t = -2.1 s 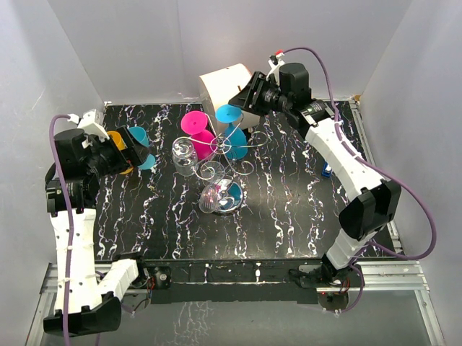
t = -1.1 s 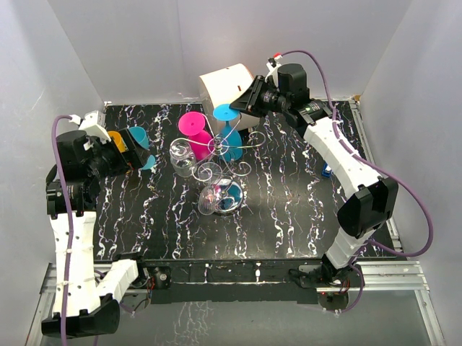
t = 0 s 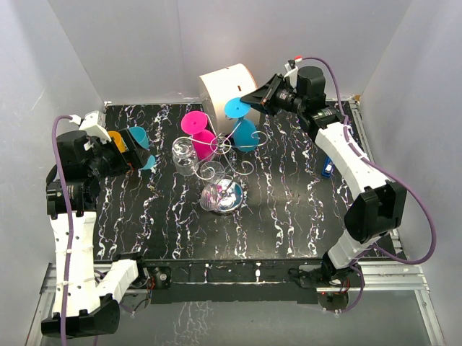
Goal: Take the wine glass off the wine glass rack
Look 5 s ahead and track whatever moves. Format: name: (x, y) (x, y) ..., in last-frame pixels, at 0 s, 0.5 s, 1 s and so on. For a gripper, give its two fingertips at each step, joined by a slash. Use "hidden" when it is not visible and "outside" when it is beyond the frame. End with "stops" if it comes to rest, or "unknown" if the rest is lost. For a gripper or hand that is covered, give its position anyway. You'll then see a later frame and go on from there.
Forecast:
blue plastic wine glass: (243, 128) (242, 127) (240, 131) (232, 133) (227, 131) (223, 119) (219, 104) (225, 71) (210, 63) (205, 58) (205, 59)
robot's left gripper: (123, 160)/(149, 152) (123, 160)/(149, 152) (122, 160)/(148, 152) (123, 161)/(149, 153) (122, 161)/(148, 154) (121, 161)/(148, 154) (120, 135)/(145, 126) (148, 91)/(159, 76) (173, 73)/(168, 56) (180, 73)/(170, 60) (181, 69)/(174, 62)
robot's right gripper: (242, 99)/(243, 99) (242, 98)/(243, 99) (238, 103)/(239, 103) (230, 105)/(230, 106) (224, 102)/(224, 103) (222, 92)/(223, 92) (225, 76)/(225, 76) (248, 42)/(248, 43) (235, 30)/(234, 31) stops

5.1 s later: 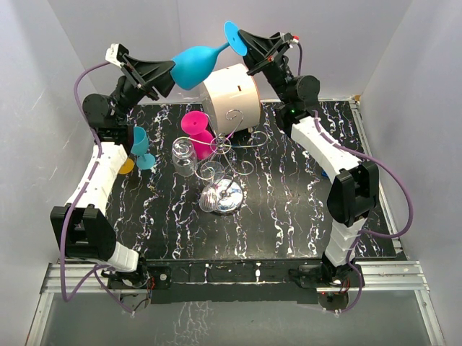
blue plastic wine glass: (205, 59) (203, 60) (201, 61) (173, 58) (145, 84) (127, 137) (117, 167) (126, 174) stops
robot's left gripper: (181, 68)/(175, 62) (178, 63)/(177, 62) (176, 61)/(175, 61) (152, 57)/(152, 57) (133, 76)/(133, 76) (125, 129)/(126, 129) (120, 161)/(121, 161) (133, 164)/(134, 164) (131, 162)/(132, 162) (127, 163)/(140, 159) (121, 140)/(143, 133)
robot's right gripper: (239, 31)/(237, 32) (240, 33)/(236, 36) (255, 39)/(236, 56) (276, 55)/(266, 72) (282, 75)/(289, 87) (284, 82)/(296, 93) (282, 83)/(295, 94) (282, 84)/(295, 95) (282, 87)/(294, 98) (282, 89)/(295, 100) (283, 73)/(298, 83)

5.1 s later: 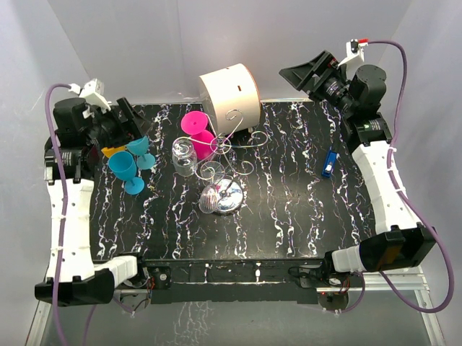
pink plastic wine glass: (199, 136) (199, 136) (199, 136) (200, 135) (200, 133) (197, 130) (197, 123) (199, 124) (202, 131) (192, 133) (178, 111)
robot's left gripper: (130, 132)/(150, 124) (167, 120)/(175, 112) (177, 128)/(180, 121) (185, 128)/(186, 124) (186, 125)/(186, 125) (186, 119)/(186, 119) (184, 114)/(184, 113) (195, 113)/(196, 112) (192, 120)/(192, 120) (185, 127)/(185, 126) (168, 108)/(169, 107)

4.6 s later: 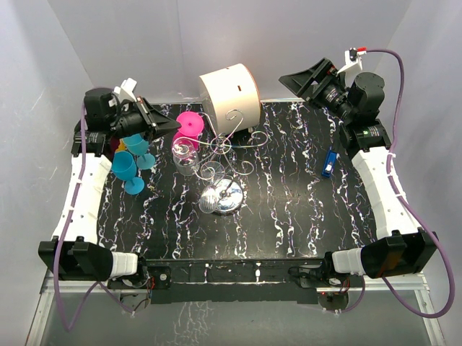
pink plastic wine glass: (187, 133) (175, 104) (196, 55) (208, 59) (219, 64) (229, 70) (307, 51) (299, 117) (301, 140) stops
robot's left gripper: (180, 125)/(180, 125) (167, 95)/(168, 95) (173, 52)/(173, 52) (179, 58)/(178, 57) (178, 62)/(177, 62) (187, 71)/(177, 65) (176, 89)/(161, 74) (159, 92)/(164, 79) (151, 113)/(165, 100) (148, 126)/(164, 114) (146, 142)/(166, 134)
robot's right gripper: (282, 77)/(295, 87) (282, 77)/(295, 87) (268, 77)/(278, 84) (249, 68)/(247, 70) (251, 64)/(244, 64) (255, 68)/(254, 68) (311, 54)/(311, 54) (295, 108)/(297, 108) (293, 130)/(294, 130) (288, 129)/(295, 129) (281, 103)/(308, 105)

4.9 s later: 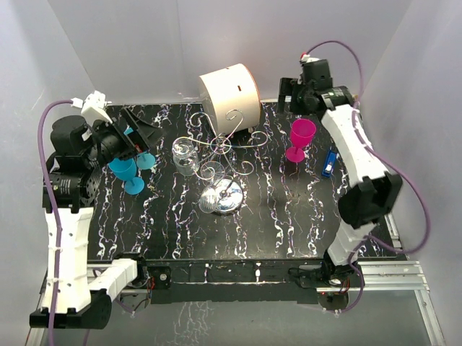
robot's left gripper: (144, 140)/(164, 130) (162, 137)/(186, 143) (165, 138)/(189, 150) (176, 140)/(199, 155) (173, 140)/(195, 154) (175, 142)/(193, 155) (176, 143)/(191, 153) (174, 145)/(189, 155) (174, 145)/(189, 155) (173, 144)/(189, 154) (170, 141)/(186, 150)
robot's right gripper: (279, 109)/(304, 111) (290, 94)/(319, 96) (298, 85)/(328, 88) (296, 88)/(326, 90) stops

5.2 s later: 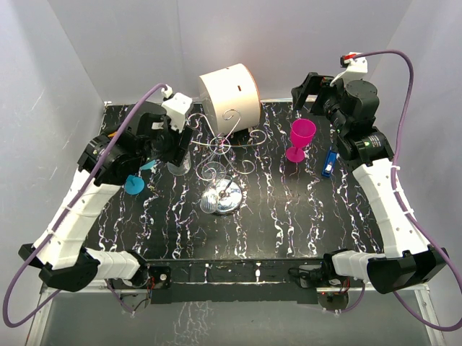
clear wine glass: (178, 156) (178, 152) (184, 151) (189, 152) (188, 155) (188, 161) (184, 165) (179, 170) (171, 174) (155, 169) (152, 144)
robot's left gripper: (169, 141)/(186, 149) (170, 137)/(187, 145) (177, 135)/(193, 143) (182, 136)/(198, 145) (181, 140)/(196, 150) (184, 145)/(198, 155) (179, 148)/(193, 159) (176, 153)/(189, 164) (160, 159)/(176, 169) (145, 157)/(162, 164) (138, 131)/(157, 135)

